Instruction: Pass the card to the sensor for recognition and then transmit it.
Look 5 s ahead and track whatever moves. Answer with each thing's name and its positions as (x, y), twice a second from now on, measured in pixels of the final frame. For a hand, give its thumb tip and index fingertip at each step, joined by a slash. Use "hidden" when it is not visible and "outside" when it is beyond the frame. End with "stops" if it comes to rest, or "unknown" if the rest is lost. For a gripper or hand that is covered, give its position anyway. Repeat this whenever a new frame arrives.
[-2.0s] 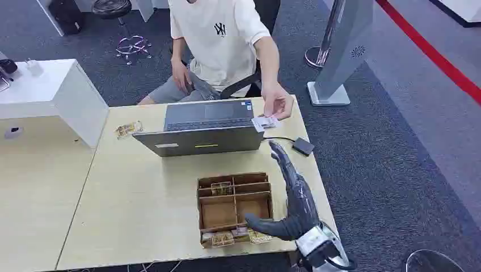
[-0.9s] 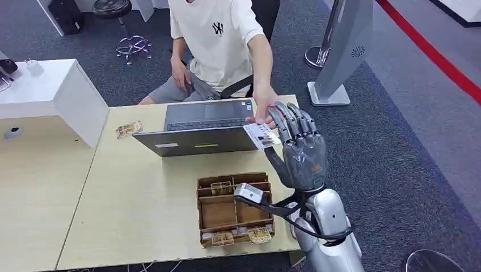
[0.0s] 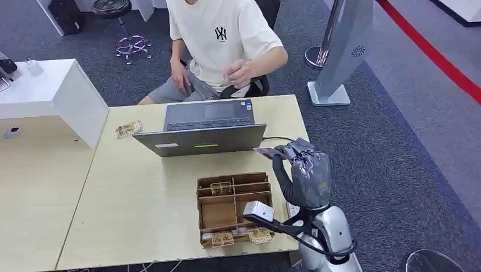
white ID card: (274, 153) (283, 176) (310, 187) (313, 193) (317, 199) (319, 204) (317, 205) stops
robot hand: (277, 156)/(279, 149) (293, 177)/(307, 168) (320, 190)/(333, 182) (323, 195)/(334, 187) (326, 200)/(335, 193) (327, 205)/(335, 198) (324, 205)/(331, 197) stops
human hand on the left: (189, 83)/(186, 91) (177, 84)/(174, 92) (211, 100)/(209, 110) (211, 99)/(207, 110) (211, 98)/(205, 110) (212, 97)/(204, 111) (214, 96)/(209, 111) (216, 96)/(210, 111) (216, 96)/(208, 110) stops
human hand on the right: (226, 73)/(229, 77) (190, 63)/(189, 69) (195, 68)/(194, 74) (197, 68)/(196, 74) (198, 68)/(198, 74) (200, 68)/(199, 74) stops

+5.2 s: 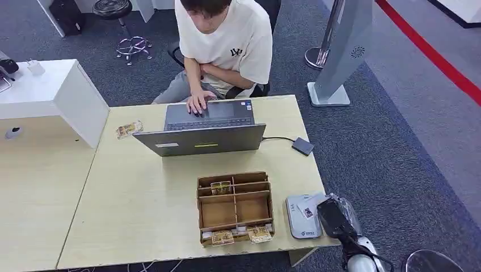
white ID card: (314, 206) (320, 187) (325, 168) (281, 122) (262, 89) hidden (194, 40) (195, 44) (197, 48) (195, 54) (181, 72)
robot hand: (320, 207)/(330, 197) (325, 190)/(336, 182) (331, 174)/(343, 167) (288, 126)/(291, 118) (268, 95)/(271, 81) (261, 114)/(266, 71) (255, 147)/(265, 102) (250, 169)/(257, 137) (246, 189)/(248, 170) (241, 205)/(236, 185) (240, 202)/(234, 183)
human hand on the left: (215, 97)/(205, 109) (215, 96)/(206, 108) (215, 95)/(207, 107) (216, 95)/(207, 107) (215, 95)/(210, 107) (213, 95)/(206, 111) (213, 96)/(206, 110) (214, 96)/(207, 108) (214, 96)/(208, 107) (195, 83)/(194, 97) (180, 72)/(173, 84)
human hand on the right: (202, 68)/(201, 74) (201, 66)/(201, 74) (199, 65)/(200, 74) (252, 100)/(271, 104) (257, 83)/(256, 91) (204, 55)/(202, 61) (191, 43)/(186, 46) (193, 47)/(186, 47) (195, 52)/(188, 52) (195, 60)/(186, 59) (184, 74)/(178, 78)

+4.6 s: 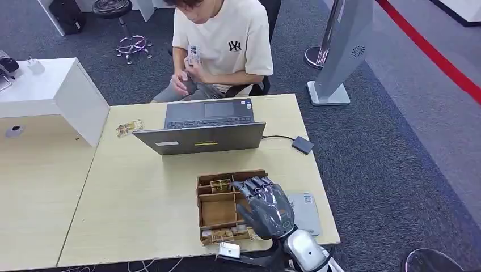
white ID card: (193, 56) (178, 77) (174, 83) (175, 84) (175, 85) (175, 85) (175, 84) (174, 85) (175, 89) stops
gold patterned card: (251, 184) (251, 184) (251, 184) (251, 184) (251, 184) (251, 185) (254, 180) (260, 164) (263, 154) (246, 122) (207, 92)
robot hand: (239, 207)/(233, 183) (240, 201)/(234, 183) (243, 198)/(238, 180) (251, 198)/(248, 178) (258, 195)/(257, 177) (260, 188)/(261, 179) (263, 183)/(265, 174) (275, 168)/(278, 155) (275, 158)/(281, 145) (251, 125)/(258, 113) (244, 109)/(245, 85)
human hand on the left: (186, 77)/(186, 93) (179, 71)/(170, 81) (177, 77)/(165, 83) (178, 78)/(167, 85) (178, 78)/(169, 85) stops
human hand on the right: (194, 62)/(185, 61) (181, 77)/(177, 83) (178, 81)/(174, 87) (176, 84)/(174, 90) (175, 86)/(174, 92) (176, 86)/(174, 92) (176, 85)/(174, 90) (178, 83)/(176, 88) (193, 76)/(193, 81) (224, 94)/(231, 97) (216, 90)/(217, 93)

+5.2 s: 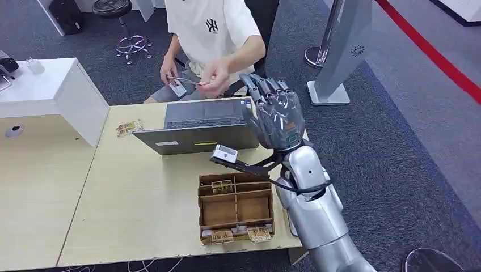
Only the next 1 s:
white ID card: (177, 88) (161, 76) (164, 76)
gold patterned card: (186, 81) (163, 83) (166, 82)
robot hand: (245, 107)/(242, 75) (247, 117)/(247, 66) (243, 139)/(291, 81)
human hand on the left: (177, 78)/(172, 84) (163, 71)/(158, 77) (171, 75)/(156, 81)
human hand on the right: (203, 82)/(198, 86) (167, 83)/(164, 88) (170, 80)/(167, 86)

